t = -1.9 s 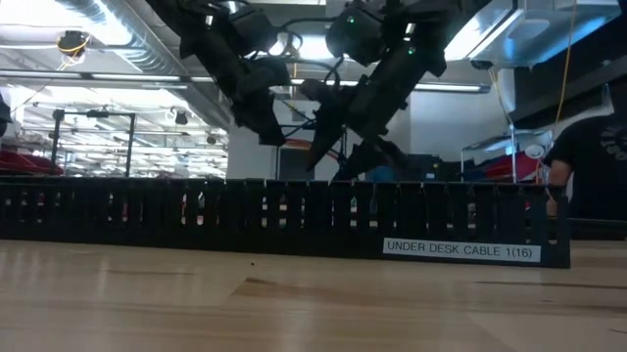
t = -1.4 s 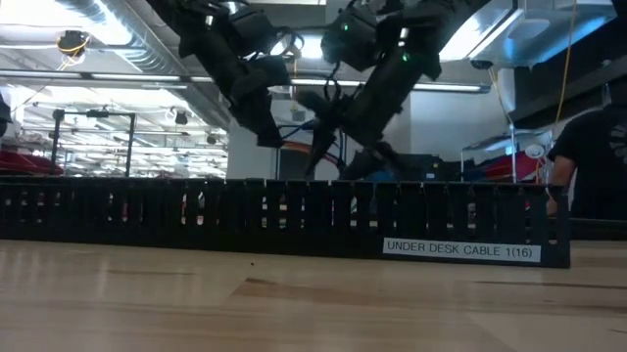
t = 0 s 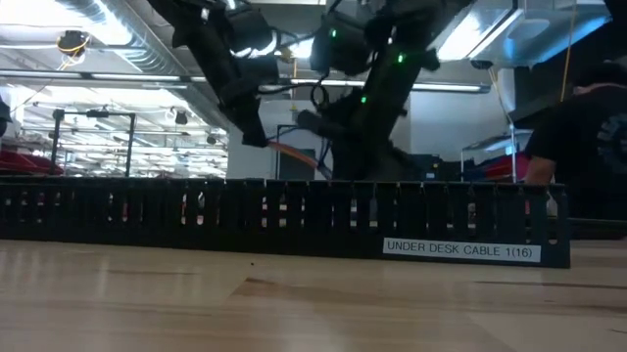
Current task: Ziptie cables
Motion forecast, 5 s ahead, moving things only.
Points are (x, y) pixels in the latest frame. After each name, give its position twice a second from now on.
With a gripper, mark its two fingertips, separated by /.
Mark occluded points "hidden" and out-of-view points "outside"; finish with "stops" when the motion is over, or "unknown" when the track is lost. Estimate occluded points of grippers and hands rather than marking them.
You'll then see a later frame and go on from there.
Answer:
multicolored cable bundle: (315, 169) (297, 163) (300, 158) (302, 142) (310, 98) (304, 53) (329, 56) (329, 50) (336, 53) (361, 76) (387, 98)
black zip tie: (324, 149) (296, 119) (309, 105) (319, 89) hidden hidden hidden hidden hidden hidden (291, 47)
robot's left gripper: (262, 148)/(263, 147) (243, 139)/(244, 139) (248, 134)/(248, 134) (249, 112)/(249, 112) (252, 39)/(251, 38) outside outside outside outside (203, 18)/(201, 14) (193, 73)/(190, 69)
robot's right gripper: (335, 198)/(335, 198) (368, 190)/(368, 190) (375, 195)/(381, 196) (384, 102)/(394, 110) (329, 6)/(337, 30) outside/(311, 28) outside/(351, 38) outside/(314, 23) (331, 40)/(331, 43) (376, 14)/(376, 17) (444, 39)/(444, 43)

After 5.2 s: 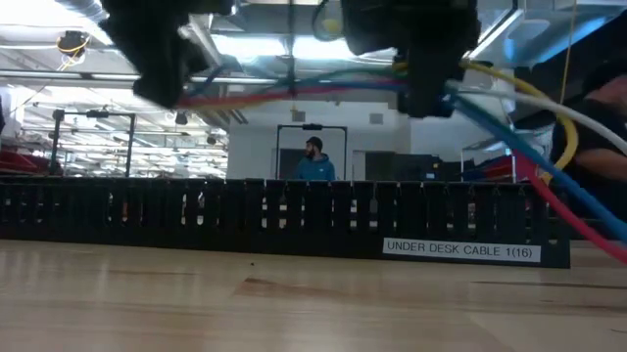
multicolored cable bundle: (397, 108) (358, 127) (328, 142) (323, 166) (329, 170) (334, 173) (338, 176) (346, 178) (348, 198) stops
black zip tie: (291, 47) (210, 73) (212, 78) (188, 98) (202, 94) (216, 91) (226, 88) (228, 102) (227, 132) (228, 123) (231, 118)
black slotted cable duct: (279, 217) (253, 215) (243, 214) (243, 214) (252, 202) (262, 190) (269, 181) (277, 178) (289, 211) (292, 219) (292, 219)
robot's left gripper: (171, 109)/(167, 107) (119, 161)/(114, 160) (84, 173)/(78, 172) (45, 174)/(38, 172) (20, 205)/(8, 204) (60, 176)/(27, 162) (79, 148)/(48, 127) (91, 139)/(50, 110) (96, 135)/(74, 123) (103, 135)/(68, 112) (135, 162)/(114, 145)
robot's right gripper: (426, 108)/(426, 111) (337, 119)/(337, 122) (349, 142)/(349, 144) (383, 124)/(382, 132) (412, 133)/(405, 147) (412, 113)/(403, 130) (392, 97)/(385, 116) (390, 92)/(384, 112) (381, 86)/(375, 107) (405, 68)/(394, 95) (410, 62)/(395, 86)

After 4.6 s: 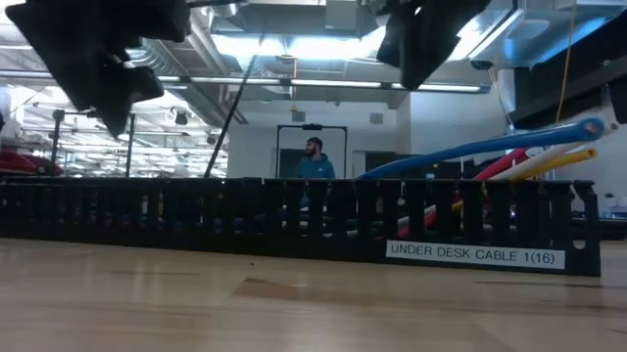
multicolored cable bundle: (348, 202) (348, 202) (347, 202) (347, 206) (348, 205) (348, 207) (348, 208) (336, 209) (328, 210) stops
black zip tie: (228, 119) (232, 117) (231, 117) (237, 120) (248, 125) (248, 127) (249, 127) (254, 130) stops
black slotted cable duct: (292, 219) (292, 219) (291, 219) (288, 218) (281, 216) stops
robot's left gripper: (115, 133)/(84, 109) (129, 173)/(108, 158) (140, 196)/(128, 184) (145, 195)/(133, 184) (145, 195)/(134, 183) (148, 194)/(138, 183) (149, 194)/(139, 183) (149, 194)/(140, 183) (154, 176)/(143, 161) (175, 139)/(164, 119) (172, 161)/(161, 145)
robot's right gripper: (423, 59)/(407, 89) (412, 59)/(396, 87) (367, 135)/(361, 148) (459, 194)/(449, 189) (487, 132)/(478, 128) (529, 175)/(520, 165) (531, 140)/(519, 138) (533, 169)/(526, 153) (533, 168)/(526, 155) (488, 56)/(486, 55) (430, 82)/(429, 87)

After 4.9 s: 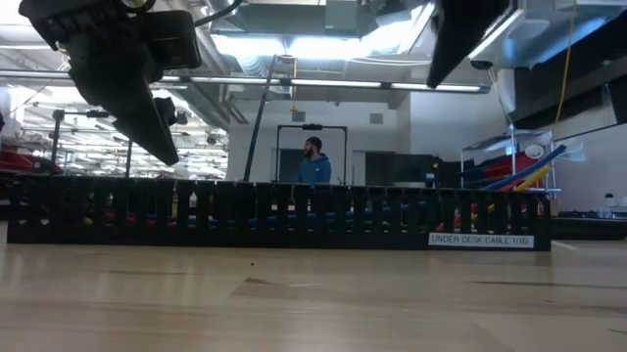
long black duct cover: (458, 230) (458, 230) (458, 230) (458, 230) (458, 230) (458, 230) (458, 230) (458, 230) (458, 230) (458, 230) (452, 204)
robot's left gripper: (172, 161)/(161, 145) (172, 161)/(161, 145) (173, 161)/(160, 145) (173, 161)/(160, 145) (173, 161)/(160, 145) (179, 156)/(170, 140) (207, 156)/(206, 143) (233, 156)/(243, 144) (234, 159)/(237, 152) (210, 185)/(210, 179) (230, 165)/(230, 156)
robot's right gripper: (435, 81)/(433, 86) (432, 85)/(428, 88) (428, 80)/(425, 86) (422, 78)/(422, 85) (402, 66)/(404, 76) (415, 81)/(417, 88) (434, 146)/(435, 152) (427, 173)/(425, 179) (412, 174)/(409, 175) (416, 225)/(405, 228) (411, 244)/(411, 243)

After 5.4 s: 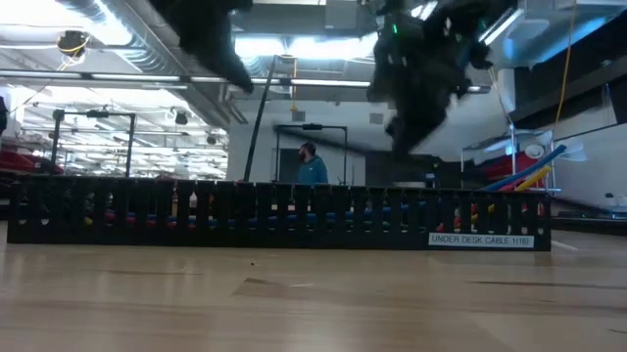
long black duct cover: (443, 171) (399, 86) (394, 63) (419, 55) (435, 49) (366, 67) (343, 66) (371, 46) (391, 41) (407, 49) (423, 57)
robot's left gripper: (252, 93)/(251, 89) (268, 24)/(264, 23) outside outside outside outside outside outside outside outside (260, 19)/(264, 12)
robot's right gripper: (391, 163)/(391, 163) (361, 65)/(361, 65) (357, 50)/(357, 50) (362, 26)/(362, 26) (361, 19)/(361, 19) (353, 11)/(351, 21) outside outside outside outside (328, 26)/(330, 27)

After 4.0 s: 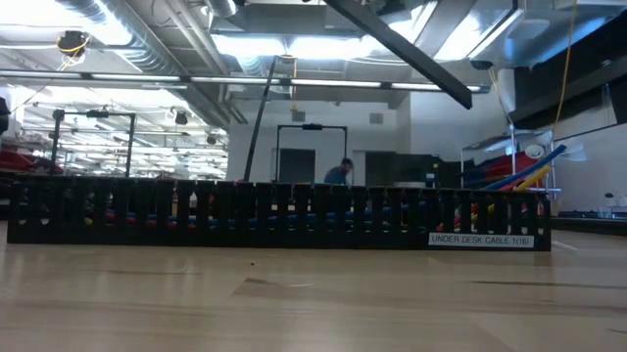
multicolored cable bundle: (328, 210) (328, 210) (328, 210) (328, 210) (328, 210) (323, 210) (315, 208) stops
black zip tie: (257, 132) (257, 132) (257, 132) (257, 132) (257, 132) (250, 134) (240, 136) (238, 137) (238, 137) (238, 137) hidden
black slotted cable duct: (279, 215) (279, 215) (279, 215) (279, 215) (279, 215) (275, 215) (268, 214) stops
long black duct cover: (392, 41) (408, 49) (425, 57) (435, 66) (440, 75) (459, 78) (485, 78) (498, 65) (502, 76) (511, 135) (518, 195)
robot's left gripper: outside outside (253, 29)/(257, 22) (185, 122)/(180, 114) (179, 167)/(160, 156) (117, 228)/(106, 228) (66, 200)/(48, 199) (207, 54)/(199, 34) (283, 41)/(281, 18) (293, 107)/(294, 89) (295, 176)/(295, 171)
robot's right gripper: outside (306, 0)/outside (331, 29)/(333, 30) (347, 65)/(349, 66) (340, 59)/(343, 63) (359, 67)/(358, 71) (385, 85)/(378, 92) (408, 57)/(402, 67) (410, 77)/(404, 85) (432, 152)/(425, 153) (402, 208)/(401, 199)

